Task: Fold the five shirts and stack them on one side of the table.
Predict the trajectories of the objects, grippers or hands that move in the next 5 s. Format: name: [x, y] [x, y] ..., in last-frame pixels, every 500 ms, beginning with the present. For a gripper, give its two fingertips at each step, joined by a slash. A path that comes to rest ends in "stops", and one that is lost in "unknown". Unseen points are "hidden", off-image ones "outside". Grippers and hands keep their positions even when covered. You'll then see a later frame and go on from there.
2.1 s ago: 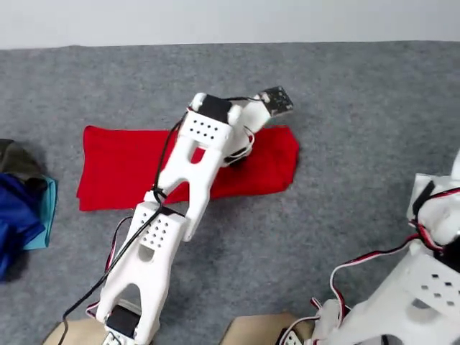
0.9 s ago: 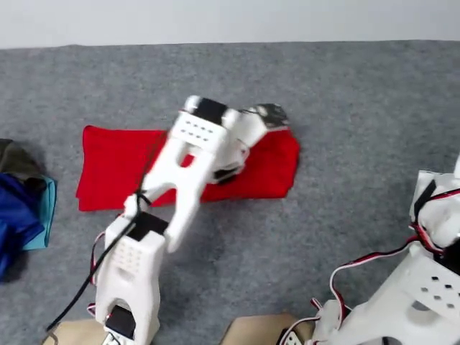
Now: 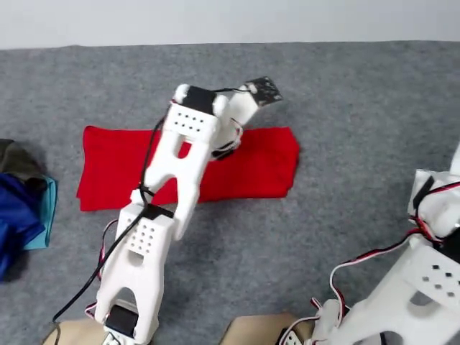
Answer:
red shirt: [187, 166] [187, 166] [187, 166] [187, 166] [184, 164] [187, 163] [213, 164] [239, 165] stops
left gripper: [217, 167]/[211, 164] [176, 146]/[169, 144] [104, 147]/[92, 149] [101, 162]/[88, 165] [99, 159]/[90, 160] [110, 156]/[105, 154] [177, 150]/[172, 147] [248, 154]/[243, 150] [255, 157]/[247, 152] [220, 138]/[209, 133] [211, 150]/[203, 146]
right gripper: [419, 211]/[425, 213] [419, 211]/[425, 213] [405, 208]/[412, 209] [402, 209]/[410, 211] [403, 208]/[410, 210] [403, 208]/[410, 209] [402, 208]/[410, 210] [399, 210]/[406, 211] stops

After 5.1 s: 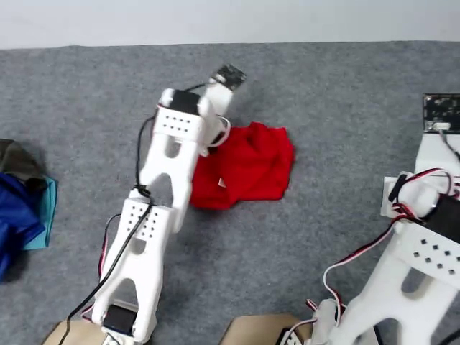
red shirt: [240, 165] [244, 170] [245, 172] [249, 176] stops
left gripper: [210, 154]/[203, 150] [273, 189]/[267, 185] [264, 178]/[258, 173] [273, 197]/[268, 192] [268, 193]/[262, 189] [263, 188]/[257, 184] [270, 199]/[264, 195] [262, 204]/[257, 199] [193, 161]/[187, 158] [138, 159]/[131, 158] [143, 185]/[136, 184]
right gripper: [397, 209]/[405, 211] [397, 209]/[405, 211] [399, 207]/[406, 209] [398, 208]/[406, 210] [398, 209]/[405, 210] [385, 198]/[392, 199] [362, 180]/[369, 180] [372, 182]/[379, 182] [341, 183]/[348, 183] [295, 187]/[302, 184] [279, 188]/[286, 184]

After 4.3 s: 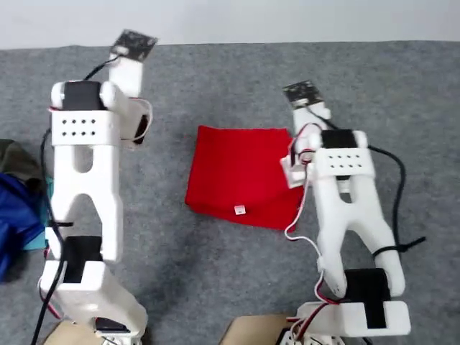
left gripper: [137, 149]/[129, 147] [141, 175]/[134, 174] [146, 201]/[139, 200] stops
right gripper: [302, 186]/[309, 184] [285, 187]/[293, 184] [269, 188]/[276, 185] [270, 189]/[277, 186] [271, 190]/[278, 188] [272, 191]/[278, 189] [272, 192]/[278, 190] [281, 192]/[287, 190] [285, 177]/[292, 175] [294, 160]/[300, 157] [296, 158]/[302, 155]

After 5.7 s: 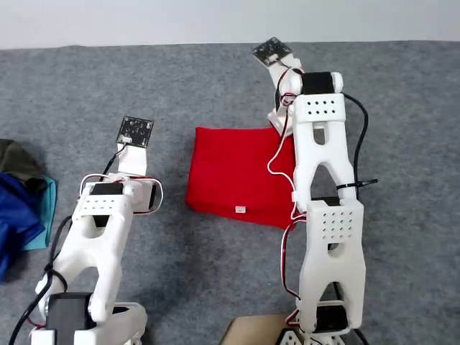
right gripper: [289, 145]/[298, 140] [288, 149]/[298, 144] [298, 152]/[308, 147] [295, 147]/[303, 143] [292, 143]/[299, 139] [291, 149]/[299, 145] [293, 153]/[301, 150] [277, 187]/[284, 184] [279, 206]/[286, 203] [274, 186]/[284, 183] [258, 174]/[272, 170]

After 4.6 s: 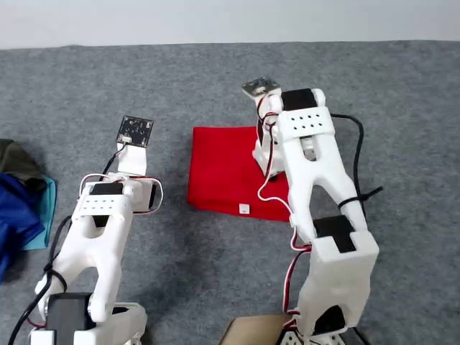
red shirt: [247, 171] [247, 171] [268, 167] [290, 164] [302, 157] [300, 146] [298, 135] [299, 133] [302, 130] [306, 127] [334, 136]
right gripper: [273, 180]/[283, 177] [254, 172]/[270, 169] [278, 167]/[291, 164] [302, 162]/[313, 158] [317, 154]/[328, 152] [316, 141]/[333, 143] [315, 128]/[338, 134] [306, 136]/[326, 144] [303, 138]/[315, 144] [300, 140]/[305, 144] [345, 145]/[351, 148]

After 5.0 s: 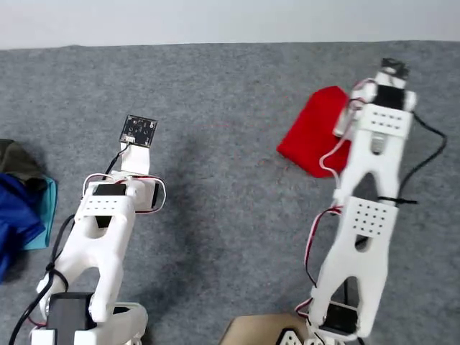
red shirt: [334, 136] [392, 160] [403, 177] [406, 187] [411, 194] [416, 201] stops
left gripper: [148, 201]/[141, 201] [148, 201]/[141, 201] [148, 201]/[141, 201] [148, 201]/[141, 201] [148, 201]/[141, 201] [148, 201]/[141, 201] [149, 201]/[142, 201] [149, 201]/[142, 201] [149, 201]/[142, 201] [149, 201]/[142, 200] [134, 190]/[127, 189]
right gripper: [345, 145]/[351, 148] [404, 165]/[409, 169] [417, 188]/[422, 192] [423, 192]/[428, 197] [432, 191]/[439, 197] [441, 196]/[449, 203] [449, 221]/[456, 229] [446, 202]/[453, 208] [437, 189]/[444, 195] [418, 150]/[426, 154] [393, 156]/[401, 160]

